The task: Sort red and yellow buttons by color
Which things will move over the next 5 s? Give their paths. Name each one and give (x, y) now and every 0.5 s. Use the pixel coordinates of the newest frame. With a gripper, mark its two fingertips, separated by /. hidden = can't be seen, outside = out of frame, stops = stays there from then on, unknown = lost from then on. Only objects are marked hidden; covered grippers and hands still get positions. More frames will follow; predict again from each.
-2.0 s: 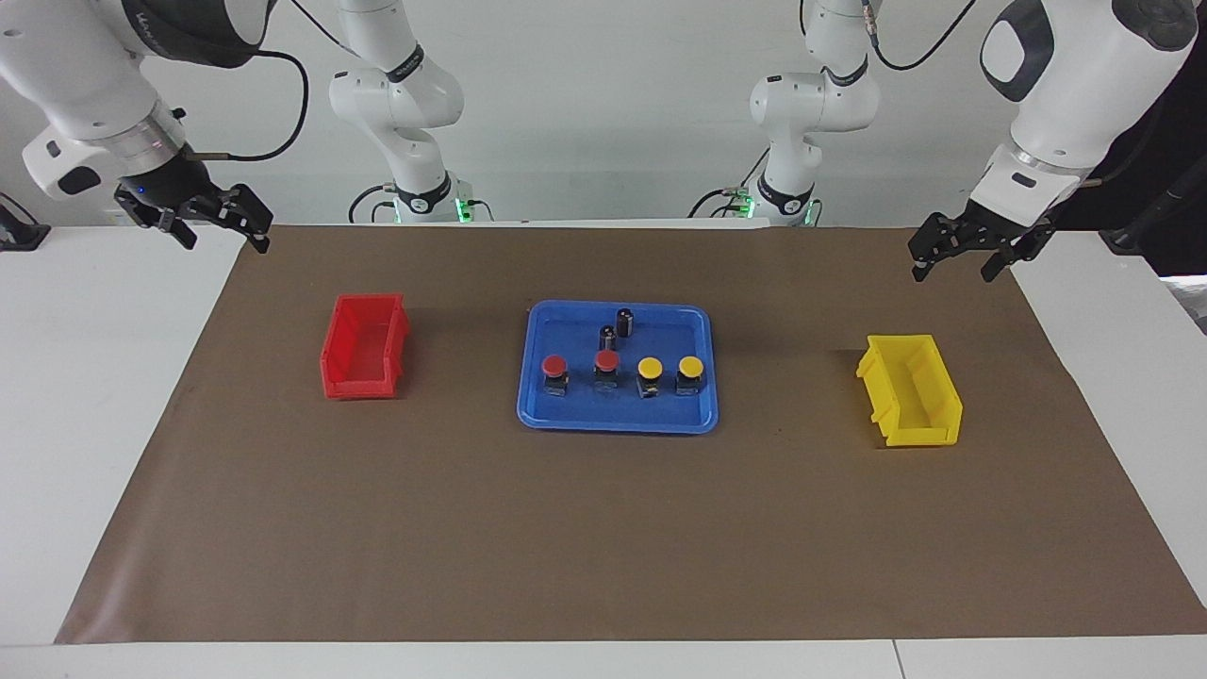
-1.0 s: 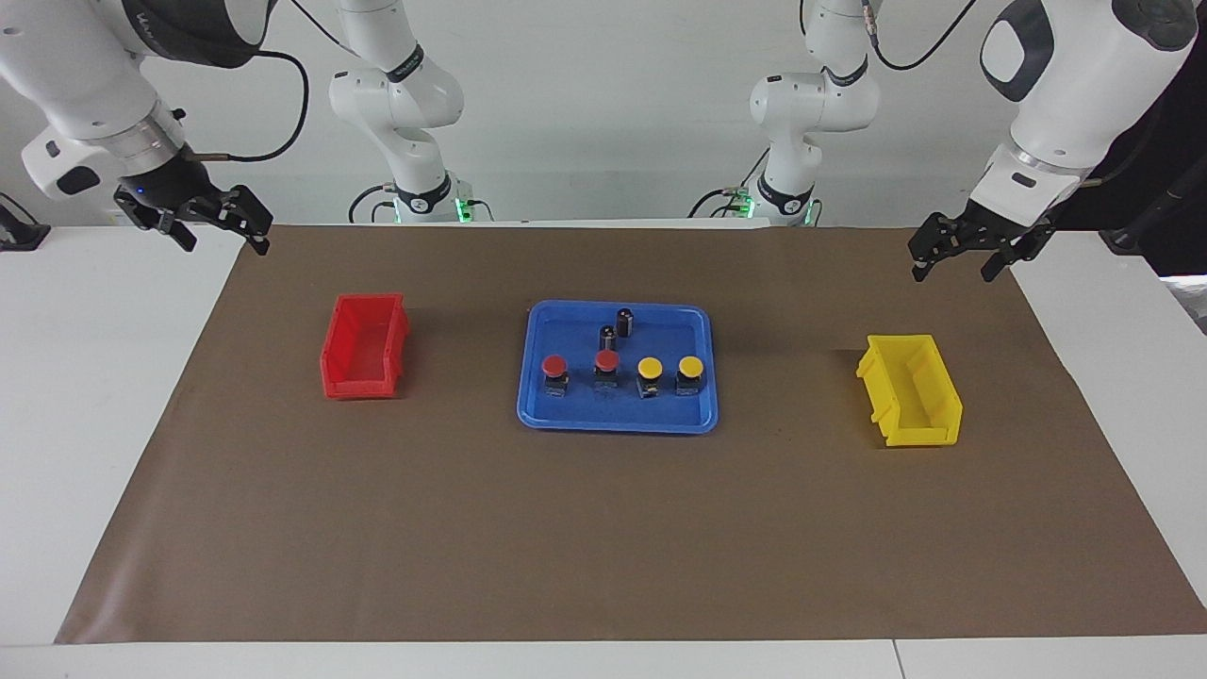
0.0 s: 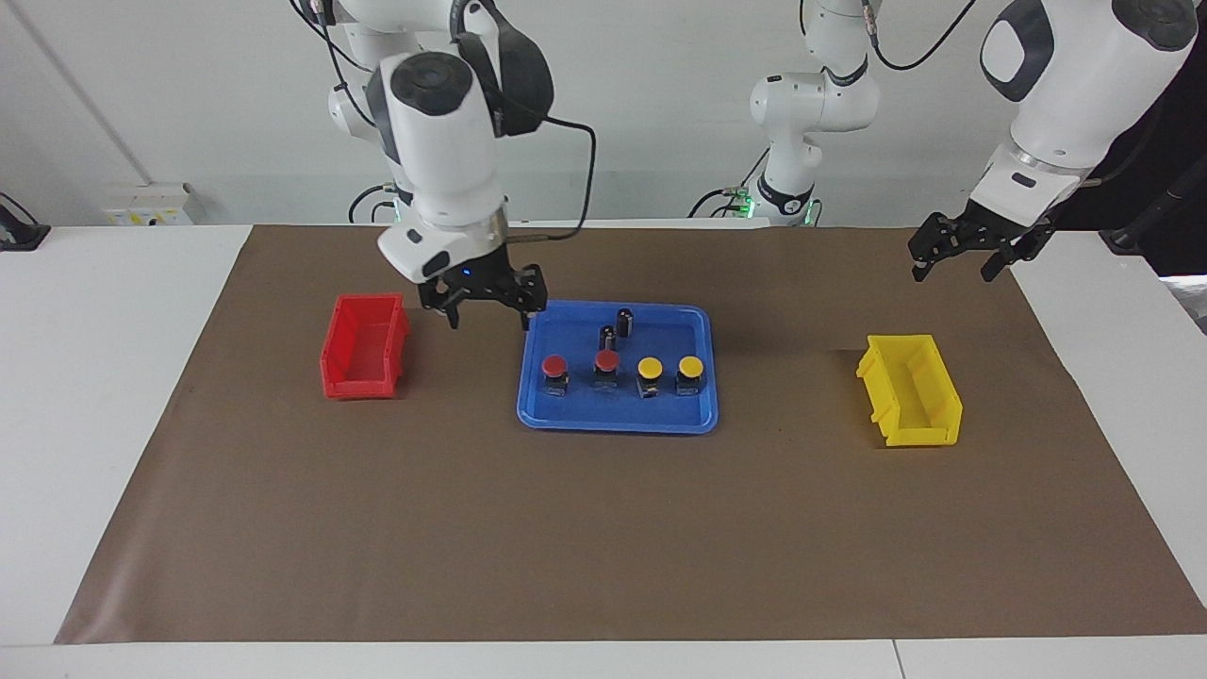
red push button: (554, 373) (554, 373) (554, 373) (554, 373) (554, 373) (537, 369) (441, 344) (381, 320) (368, 320) stops
yellow push button: (688, 375) (688, 375) (688, 375) (688, 375) (688, 375) (688, 375) (688, 375) (688, 375) (688, 375) (688, 371) (799, 357)
robot's left gripper: (922, 277)/(986, 276) (922, 277)/(986, 276) (922, 277)/(986, 276) (922, 277)/(986, 276) (922, 277)/(986, 276) (918, 275)/(982, 275) (779, 332)/(837, 328) (684, 378)/(732, 374) (672, 373)/(714, 371) (676, 372)/(697, 370) (758, 341)/(781, 336)
robot's right gripper: (478, 338)/(542, 340) (513, 375)/(567, 376) (530, 378)/(578, 378) (532, 378)/(574, 378) (538, 376)/(573, 376) (543, 374)/(566, 373) (391, 332)/(418, 328) (349, 314)/(372, 310) (351, 321)/(374, 317) (356, 325)/(378, 322) (359, 327)/(383, 323)

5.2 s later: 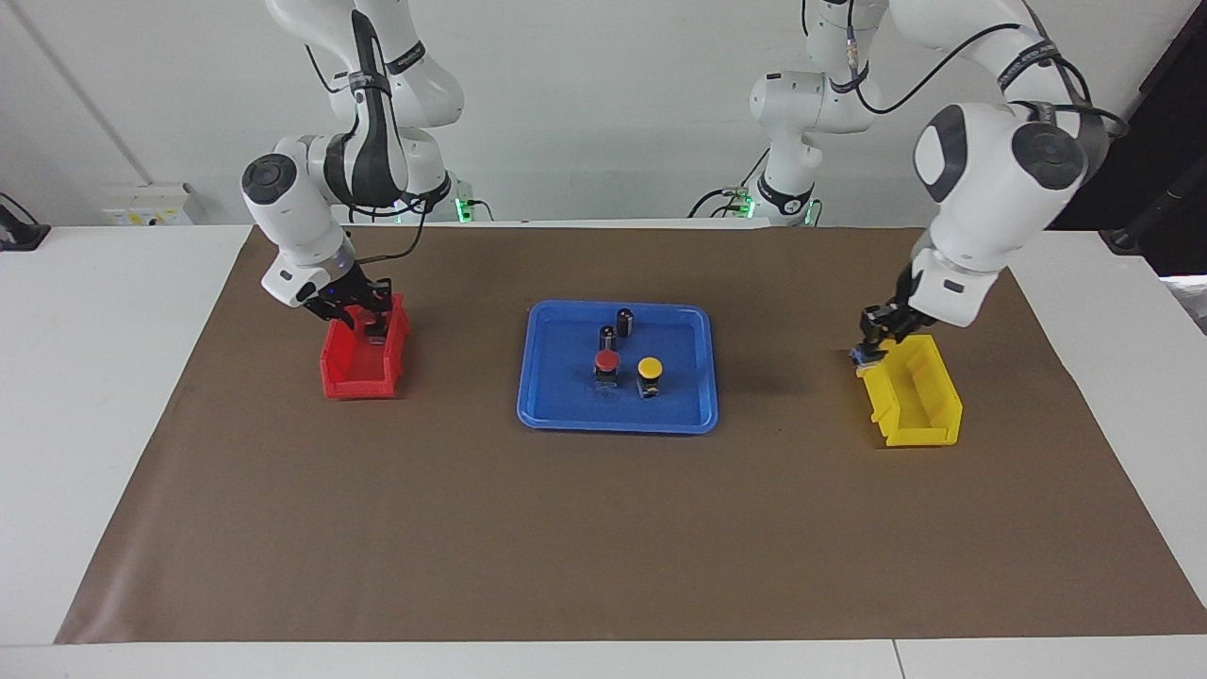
red push button: (605, 370) (605, 370) (605, 370) (605, 370) (605, 370) (605, 370) (605, 370) (586, 366) (483, 345) (375, 331) (360, 342)
yellow push button: (871, 349) (922, 364) (914, 370) stops
robot's left gripper: (871, 347)/(893, 340) (932, 363)/(954, 359) (909, 365)/(931, 364) (907, 367)/(928, 366) (903, 367)/(925, 366) (917, 354)/(965, 352) (948, 285)/(1011, 285) (942, 277)/(1006, 279) (825, 333)/(883, 330) (660, 359)/(713, 357) (626, 360)/(676, 359)
robot's right gripper: (353, 327)/(382, 322) (337, 318)/(368, 313) (442, 323)/(478, 321) (573, 353)/(616, 352) (581, 366)/(622, 365) (588, 371)/(627, 371) (590, 368)/(625, 367) (594, 369)/(617, 369) (455, 330)/(481, 328) (361, 332)/(386, 329) (348, 337)/(372, 335)

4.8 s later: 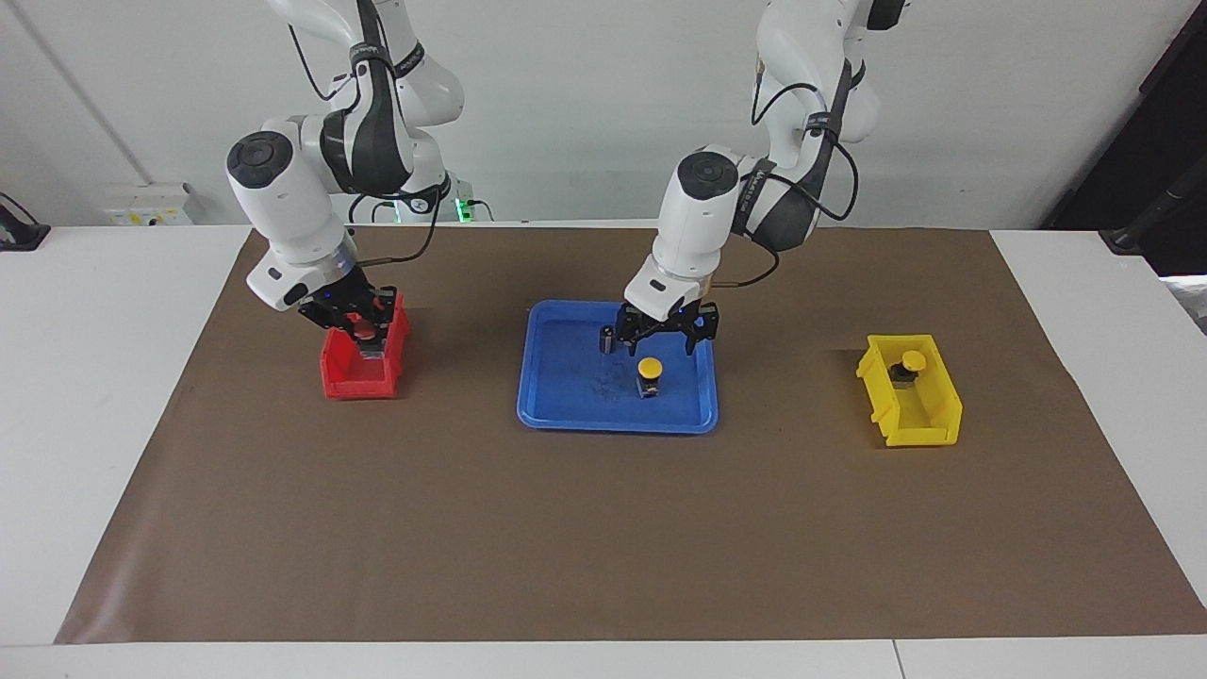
yellow push button: (649, 377) (649, 377) (647, 377) (720, 374) (880, 399) (931, 403) stops
robot's left gripper: (634, 353)/(686, 352) (628, 369)/(673, 368) (638, 373)/(660, 371) (698, 363)/(721, 358) (909, 394)/(932, 388) (935, 399)/(958, 395) (929, 401)/(951, 397) (921, 407)/(943, 404) (924, 407)/(953, 403) (934, 380)/(988, 373) (928, 319)/(990, 317)
robot's right gripper: (357, 337)/(381, 335) (339, 342)/(363, 340) (347, 347)/(370, 345) (353, 351)/(376, 349) (343, 347)/(383, 343) (318, 318)/(363, 312) (279, 259)/(339, 252) (259, 243)/(326, 238) (239, 258)/(306, 255) stops

